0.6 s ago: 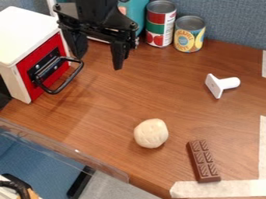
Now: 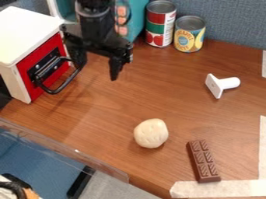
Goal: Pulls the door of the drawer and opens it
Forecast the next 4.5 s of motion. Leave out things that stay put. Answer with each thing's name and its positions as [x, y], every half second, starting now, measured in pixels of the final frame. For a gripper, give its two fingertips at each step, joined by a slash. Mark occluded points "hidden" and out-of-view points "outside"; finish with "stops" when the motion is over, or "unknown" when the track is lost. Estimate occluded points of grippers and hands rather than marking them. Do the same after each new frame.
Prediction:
wooden drawer with red front and black handle: [25, 57] [25, 57] [25, 57] [25, 57] [25, 57] [32, 60] [46, 66] [55, 71] [60, 74] [64, 77]
black robot gripper: [80, 69]/[113, 80] [71, 72]/[101, 83] [62, 74]/[89, 85] [55, 81]/[77, 90] [58, 85]/[71, 91] [70, 87]/[78, 90] [86, 89]/[94, 92] [96, 94]/[105, 96] [101, 97]/[112, 99] [105, 99]/[117, 102]

